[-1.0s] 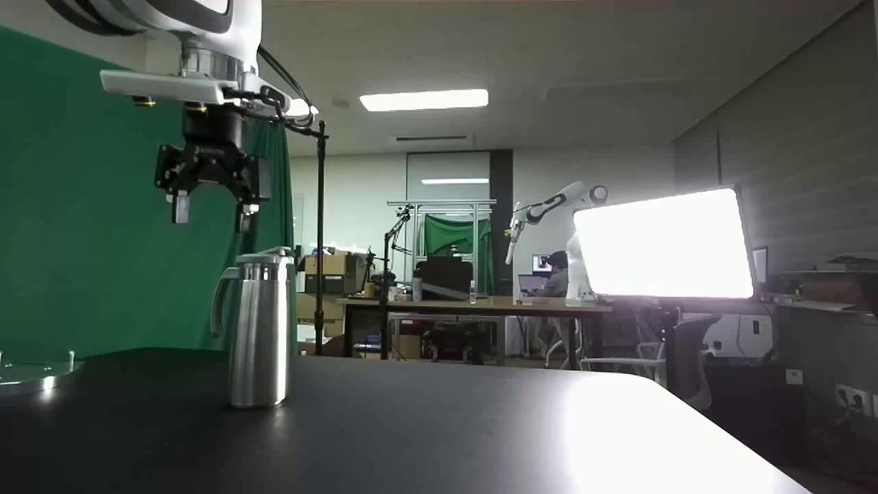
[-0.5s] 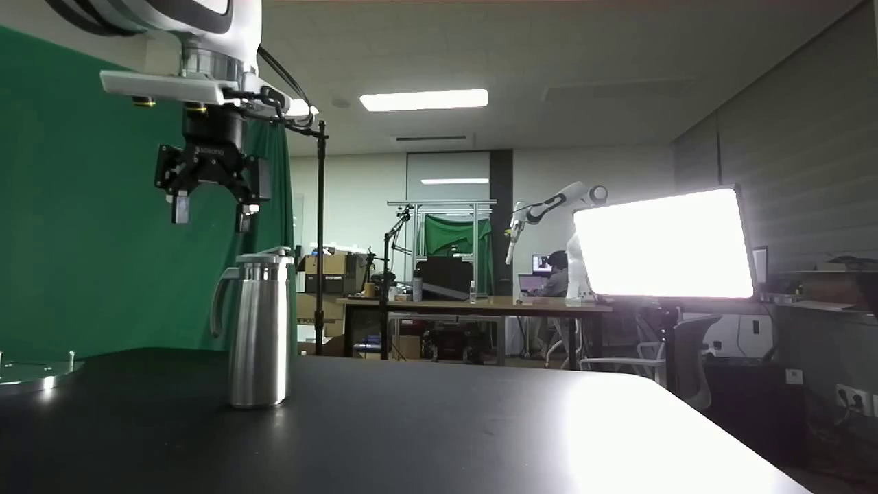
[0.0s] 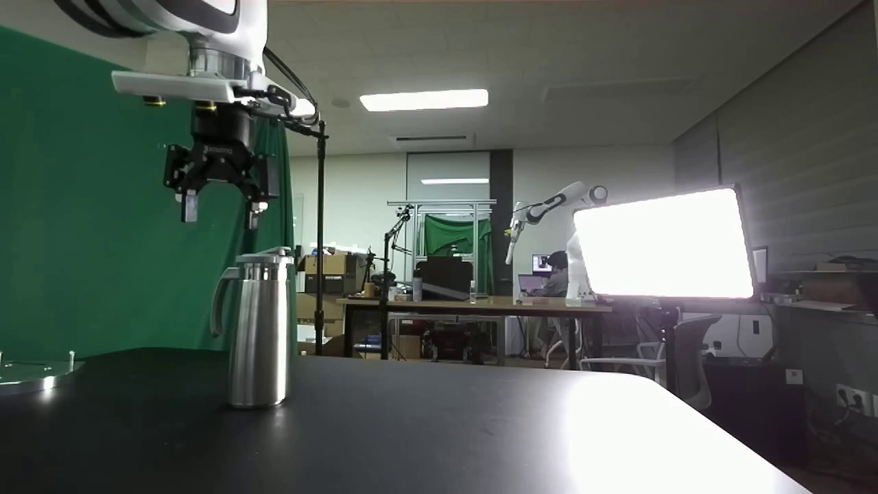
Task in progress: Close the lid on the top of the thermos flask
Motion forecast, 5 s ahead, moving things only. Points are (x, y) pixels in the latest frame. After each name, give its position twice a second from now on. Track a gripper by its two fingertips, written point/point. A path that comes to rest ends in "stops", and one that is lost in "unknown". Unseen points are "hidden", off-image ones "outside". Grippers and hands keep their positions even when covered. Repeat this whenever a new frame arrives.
black robot gripper: (188, 221)/(251, 228) (218, 220)/(261, 225) (248, 220)/(272, 222) (276, 220)/(281, 220) (276, 230)/(282, 230) (277, 240)/(282, 240) (279, 249)/(284, 249) (279, 251)/(284, 251) (273, 241)/(278, 241) (261, 220)/(271, 220) (246, 204)/(275, 204)

